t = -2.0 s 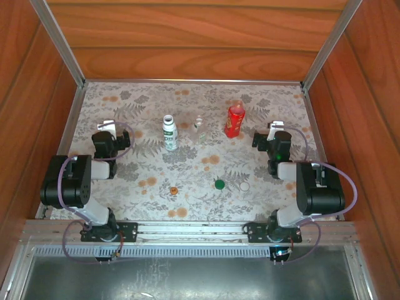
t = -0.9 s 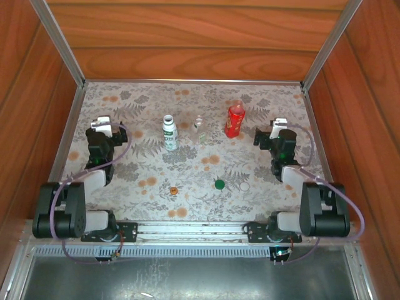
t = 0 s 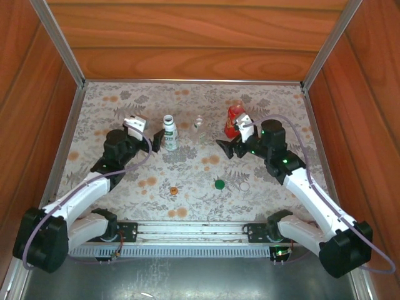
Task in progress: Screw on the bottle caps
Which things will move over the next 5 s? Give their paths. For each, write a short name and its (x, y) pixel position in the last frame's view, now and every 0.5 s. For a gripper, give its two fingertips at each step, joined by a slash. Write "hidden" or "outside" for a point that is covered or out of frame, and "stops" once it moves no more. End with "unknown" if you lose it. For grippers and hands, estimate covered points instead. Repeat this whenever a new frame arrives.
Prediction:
white bottle with green label: (170, 134) (170, 134) (172, 137) (173, 139) (179, 144) (188, 150) (194, 153) stops
robot's left gripper: (143, 119)/(164, 130) (158, 122)/(176, 135) (164, 120)/(180, 131) (171, 122)/(180, 130) (181, 136)/(187, 146) (196, 139)/(201, 154) (195, 141)/(201, 154) stops
robot's right gripper: (217, 141)/(234, 125) (209, 145)/(223, 128) (208, 146)/(222, 129) (208, 146)/(222, 128) (210, 144)/(226, 129) (217, 145)/(236, 133) (217, 145)/(236, 134) (224, 140)/(245, 134) (221, 155)/(240, 150) (216, 156)/(236, 151) (216, 157)/(236, 152)

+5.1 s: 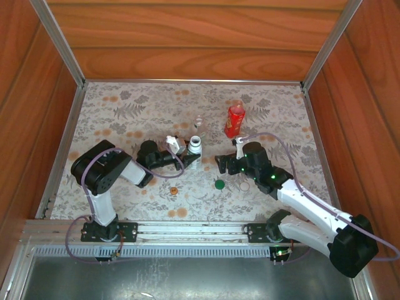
robot's right gripper: (216, 157)/(236, 153) (216, 172)/(235, 166) (218, 183)/(232, 179) (215, 182)/(227, 179) (214, 183)/(224, 180) (214, 184)/(224, 181) (216, 185)/(225, 182) (211, 173)/(220, 170) (203, 152)/(213, 148) (193, 139)/(202, 134) (191, 141)/(200, 135)

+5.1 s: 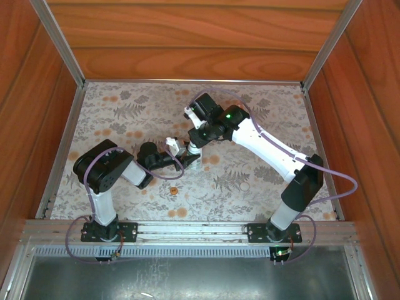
white bottle with green label: (195, 154) (195, 154) (195, 154) (195, 154) (195, 154) (195, 154) (195, 154) (195, 154) (195, 156) (195, 160) (195, 165)
green bottle cap: hidden hidden hidden hidden hidden hidden (195, 142) (195, 142) (196, 143) (197, 148) (199, 154)
robot's left gripper: (196, 145)/(200, 156) (196, 145)/(200, 156) (196, 145)/(200, 156) (196, 145)/(200, 156) (196, 145)/(200, 156) (196, 145)/(200, 156) (196, 145)/(200, 156) (197, 145)/(200, 156) (197, 146)/(200, 156) (197, 153)/(198, 165) (199, 155)/(199, 167)
robot's right gripper: (191, 141)/(200, 135) (189, 144)/(197, 138) (191, 146)/(199, 140) (191, 144)/(198, 138) (187, 146)/(200, 135) (195, 136)/(203, 133) (195, 139)/(201, 137) (197, 140)/(200, 139) (198, 144)/(204, 142) (202, 163)/(205, 145) (200, 164)/(198, 146)

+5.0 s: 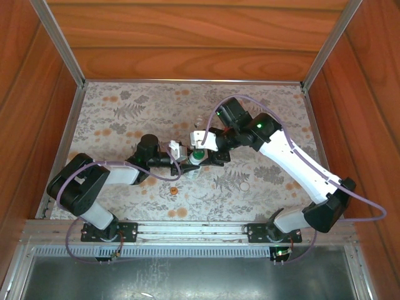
white bottle with green label: (195, 165) (194, 165) (194, 165) (194, 164) (191, 159) (190, 159) (189, 161) (189, 163) (188, 161) stops
robot's left gripper: (199, 155)/(199, 167) (199, 156)/(199, 168) (199, 156)/(199, 168) (198, 156)/(199, 167) (195, 148)/(197, 159) (195, 147)/(198, 158) (193, 151)/(195, 163) (193, 154)/(194, 166) (192, 152)/(194, 164) stops
robot's right gripper: (200, 164)/(198, 146) (199, 163)/(197, 147) (198, 160)/(197, 149) (198, 159)/(197, 149) (194, 149)/(198, 141) (192, 147)/(204, 141) (201, 163)/(201, 144) (196, 161)/(193, 147) (194, 157)/(194, 147) (190, 150)/(198, 145) (198, 163)/(198, 143)

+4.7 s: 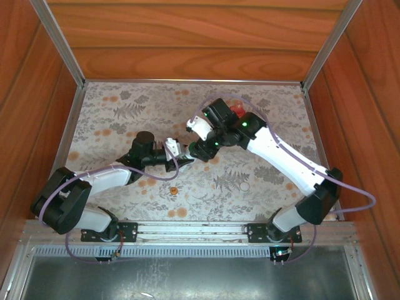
white bottle with green label: (186, 159) (187, 162) (187, 161) (189, 164) (187, 156) (175, 135) (165, 127) (160, 124) stops
green bottle cap: (194, 148) (194, 151) (194, 150) (195, 152) (191, 143) (176, 119) (165, 112) (158, 109) (155, 110) stops
robot's left gripper: (191, 148)/(193, 160) (192, 151)/(194, 163) (193, 152)/(194, 164) (192, 154)/(194, 166) (190, 149)/(193, 160) (173, 121)/(181, 129) (160, 115)/(170, 119) (153, 116)/(165, 119) (147, 118)/(168, 124) (150, 120)/(171, 130) (182, 120)/(198, 136)
robot's right gripper: (191, 155)/(200, 143) (196, 160)/(193, 145) (196, 158)/(194, 148) (192, 155)/(198, 149) (197, 152)/(208, 139) (191, 154)/(199, 138) (189, 154)/(197, 138) (189, 155)/(197, 139) (190, 153)/(198, 137) (199, 141)/(213, 129) (203, 140)/(217, 129)

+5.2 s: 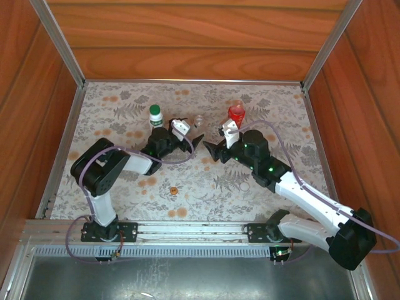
clear plastic bottle: (199, 131) (199, 131) (198, 130) (198, 130) (199, 151) (201, 162) stops
robot's left gripper: (189, 120)/(204, 135) (192, 121)/(205, 134) (195, 117)/(207, 128) (200, 119)/(206, 125) (201, 137)/(204, 145) (205, 150)/(208, 166) (202, 151)/(207, 172) (202, 154)/(205, 168) stops
robot's right gripper: (204, 142)/(219, 130) (207, 144)/(221, 133) (207, 144)/(221, 133) (207, 144)/(221, 133) (217, 147)/(233, 141) (230, 164)/(247, 163) (227, 169)/(244, 169) (228, 168)/(244, 168) (233, 170)/(249, 173) (237, 182)/(250, 186) (240, 184)/(249, 187)

